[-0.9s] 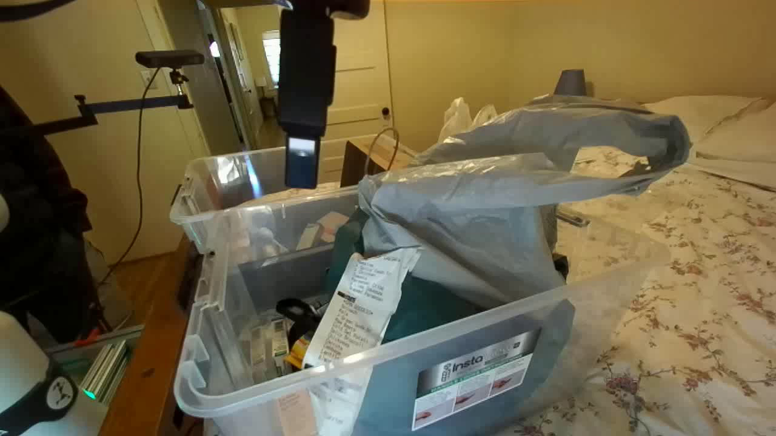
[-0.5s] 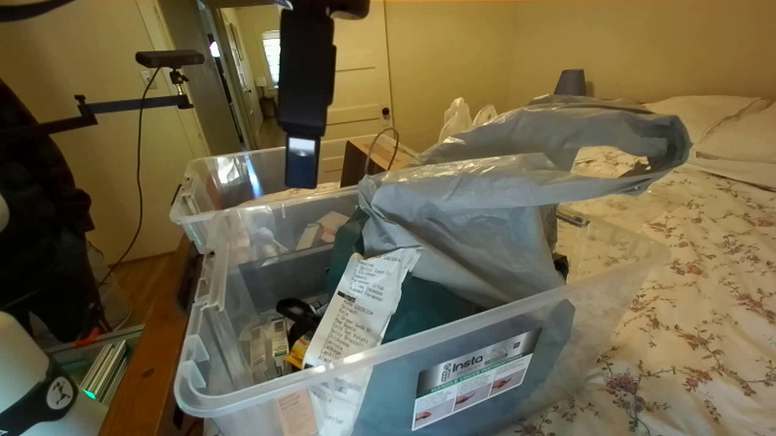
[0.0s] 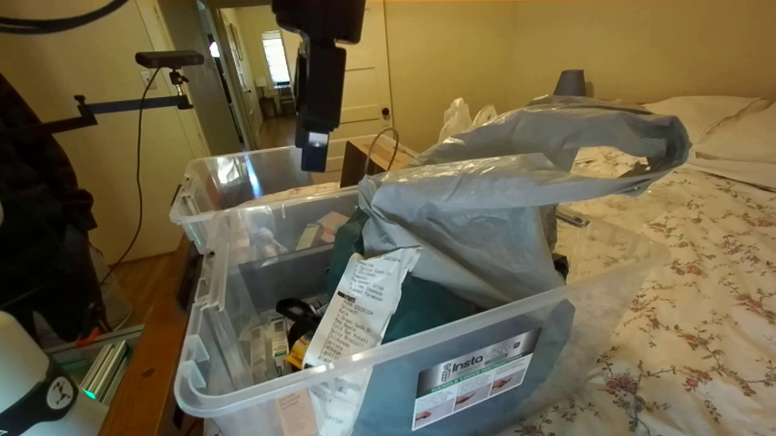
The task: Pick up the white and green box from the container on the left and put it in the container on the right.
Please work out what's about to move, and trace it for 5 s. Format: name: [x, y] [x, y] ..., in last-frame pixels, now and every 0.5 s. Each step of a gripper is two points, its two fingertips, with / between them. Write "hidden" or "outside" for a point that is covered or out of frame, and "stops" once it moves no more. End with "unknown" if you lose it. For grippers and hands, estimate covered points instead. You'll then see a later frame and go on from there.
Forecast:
gripper: [313, 171]/[306, 151] [310, 116]/[288, 111] [316, 109]/[289, 104] [289, 114]/[257, 110] [298, 129]/[260, 127] [302, 163]/[266, 156] [302, 220]/[269, 210] [308, 215]/[275, 208] [317, 230]/[287, 225] [318, 246]/[294, 242] [319, 244]/[304, 242]

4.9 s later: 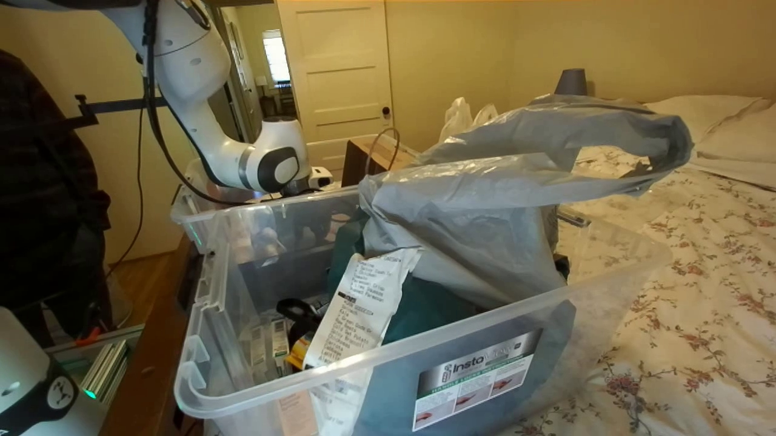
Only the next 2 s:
white and green box: [307, 239] [312, 227] [326, 210] [343, 141] [331, 117]
gripper: [319, 245]/[304, 243] [322, 221]/[307, 220] [330, 207]/[315, 207] [360, 138]/[346, 143] [349, 112]/[337, 124]

